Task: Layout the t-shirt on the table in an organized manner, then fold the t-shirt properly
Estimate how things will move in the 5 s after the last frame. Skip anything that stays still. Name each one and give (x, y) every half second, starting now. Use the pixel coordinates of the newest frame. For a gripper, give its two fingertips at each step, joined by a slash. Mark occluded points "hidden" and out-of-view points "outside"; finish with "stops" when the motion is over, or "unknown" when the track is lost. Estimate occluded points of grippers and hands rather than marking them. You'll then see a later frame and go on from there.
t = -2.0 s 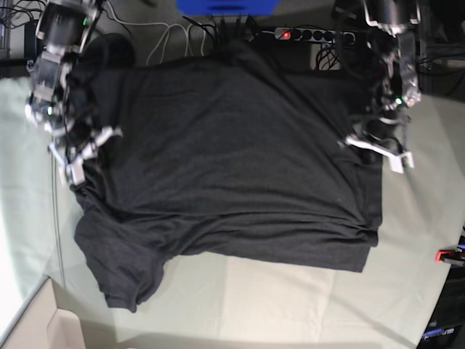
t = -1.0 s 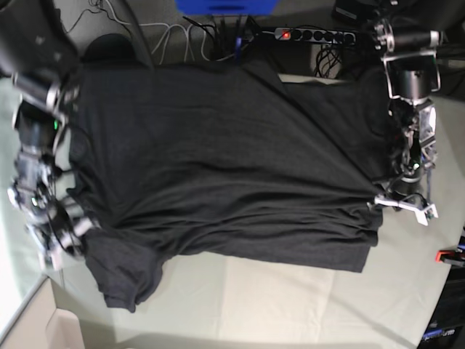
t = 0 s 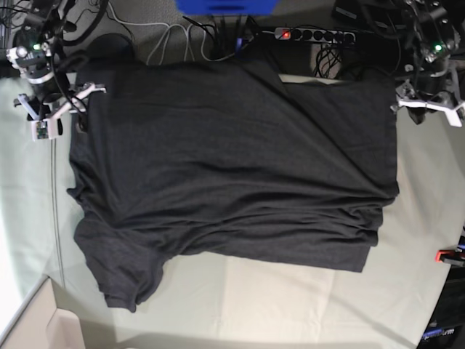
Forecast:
dark t-shirt: (223, 168) (223, 168) (223, 168) (224, 168) (224, 168) (224, 168) (219, 177) (216, 185) stops
robot's left gripper: (426, 112)/(413, 120) (401, 83)/(378, 94) (392, 85)/(381, 91) (387, 98)/(386, 98) (391, 104)/(389, 104) (401, 103)/(400, 103) (416, 127)/(415, 128) (418, 150)/(416, 150) (411, 142)/(409, 143) stops
robot's right gripper: (83, 127)/(62, 129) (85, 122)/(64, 124) (87, 112)/(66, 114) (104, 86)/(83, 88) (90, 78)/(72, 77) (79, 87)/(78, 86) (67, 133)/(66, 133) (68, 158)/(67, 158) (69, 144)/(47, 145) (73, 96)/(53, 95) (66, 92)/(60, 92)

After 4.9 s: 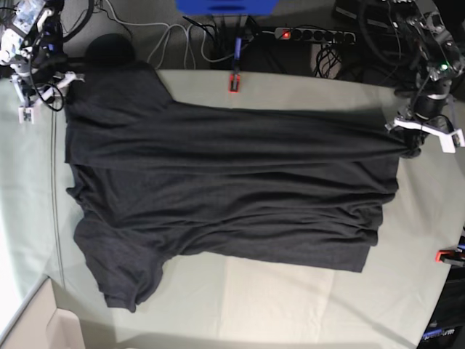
dark t-shirt: (217, 185) (218, 186) (215, 212) (204, 262) (202, 310) (198, 299) (205, 250) (213, 207) (217, 181) (217, 176) (213, 192)
robot's left gripper: (411, 145)/(410, 146) (412, 147)/(411, 148) (411, 231)/(410, 232) outside outside outside (410, 231)/(409, 232) (425, 166)/(424, 166) (425, 137)/(424, 137) (435, 129)/(434, 130) (411, 164)/(410, 165)
robot's right gripper: (71, 96)/(56, 95) (48, 97)/(47, 97) (12, 205)/(11, 205) (14, 319)/(13, 319) outside outside (23, 190)/(22, 190) (28, 109)/(27, 109) (32, 84)/(31, 84) (37, 103)/(36, 103) (52, 124)/(51, 124)

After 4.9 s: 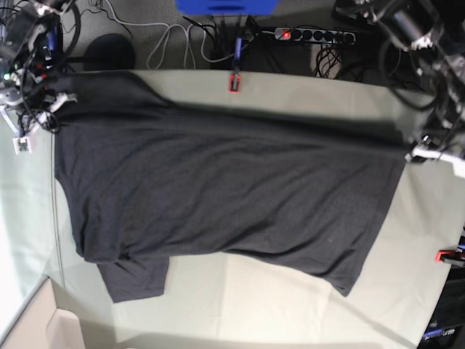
dark t-shirt: (213, 190) (214, 201) (217, 201) (217, 201) (217, 201) (217, 201) (217, 201) (217, 201) (217, 201) (218, 199) (219, 196)
robot's left gripper: (417, 156)/(416, 157) (410, 193)/(409, 194) (397, 204)/(396, 205) (402, 184)/(397, 188) (415, 179)/(387, 200) (412, 149)/(382, 167) (401, 167)/(369, 180) (390, 167)/(378, 172) (384, 169)/(383, 169) (400, 164)/(399, 165) (404, 161)/(403, 161)
robot's right gripper: (51, 121)/(50, 121) (51, 157)/(50, 157) (60, 177)/(59, 177) (63, 179)/(57, 178) (66, 144)/(48, 142) (75, 133)/(56, 132) (75, 129)/(56, 129) (75, 129)/(56, 129) (75, 130)/(56, 130) (64, 124)/(45, 122) (70, 123)/(52, 121)

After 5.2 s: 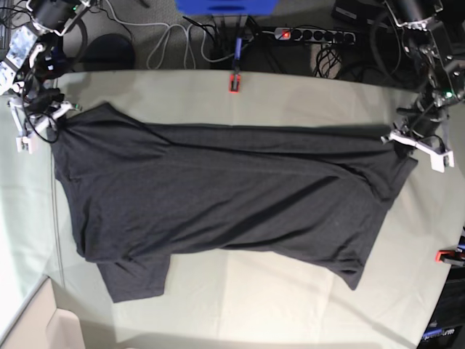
dark t-shirt: (219, 195) (217, 196) (222, 196) (221, 195) (221, 195) (220, 197) (218, 208) (221, 185) (222, 169) (222, 166) (222, 165)
robot's left gripper: (400, 154)/(400, 154) (400, 152)/(399, 153) (400, 154)/(400, 154) (400, 155)/(400, 155) (401, 160)/(400, 160) (397, 149)/(397, 150) (415, 173)/(415, 173) (428, 143)/(427, 143) (413, 108)/(412, 109) (412, 98)/(412, 99) (418, 94)/(408, 100)
robot's right gripper: (62, 122)/(58, 121) (39, 143)/(38, 143) (70, 186)/(69, 186) (75, 166)/(55, 165) (76, 137)/(56, 137) (69, 123)/(66, 122) (30, 159)/(27, 159) (28, 118)/(26, 118) (39, 86)/(37, 87) (47, 77)/(45, 77) (52, 77)/(43, 78)

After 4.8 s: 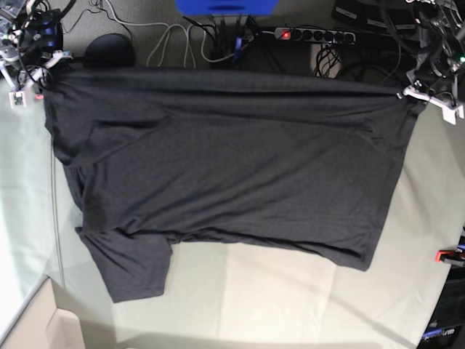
robot's left gripper: (412, 98)/(411, 98) (429, 97)/(405, 110) (456, 160)/(434, 177) (400, 250)/(371, 259) (383, 231)/(354, 236) (388, 220)/(360, 226) (383, 218)/(377, 219) (380, 218)/(379, 219) (385, 217)/(384, 218) (399, 212)/(398, 213) (401, 216)/(400, 216)
robot's right gripper: (47, 77)/(45, 77) (44, 89)/(33, 89) (30, 90)/(18, 89) (30, 113)/(18, 111) (31, 140)/(20, 136) (30, 169)/(19, 167) (64, 203)/(53, 201) (85, 208)/(75, 207) (77, 213)/(66, 211) (90, 203)/(80, 202) (92, 203)/(82, 201)

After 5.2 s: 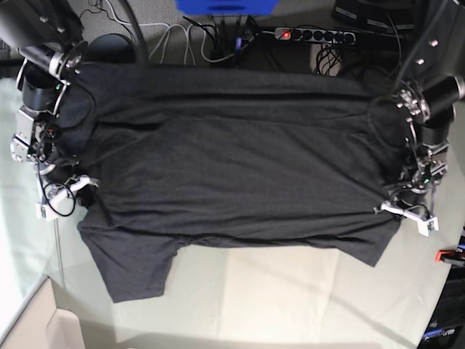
dark t-shirt: (225, 165) (223, 165) (223, 164) (223, 164) (223, 164) (222, 161) (221, 156) (221, 153) stops
robot's left gripper: (398, 216)/(397, 216) (391, 222)/(390, 222) (402, 215)/(402, 216) (399, 210)/(398, 211) (399, 210)/(398, 211) (399, 211)/(398, 211) (409, 214)/(408, 214) (408, 195)/(407, 195) (423, 171)/(410, 177) (417, 214)/(403, 221) (391, 212)/(377, 216)
robot's right gripper: (88, 200)/(87, 200) (72, 206)/(71, 206) (44, 182)/(44, 182) (81, 200)/(68, 200) (86, 197)/(66, 195) (77, 191)/(75, 191) (54, 172)/(52, 172) (60, 158)/(59, 157) (63, 149)/(47, 148) (47, 186)/(30, 182) (56, 197)/(39, 192)

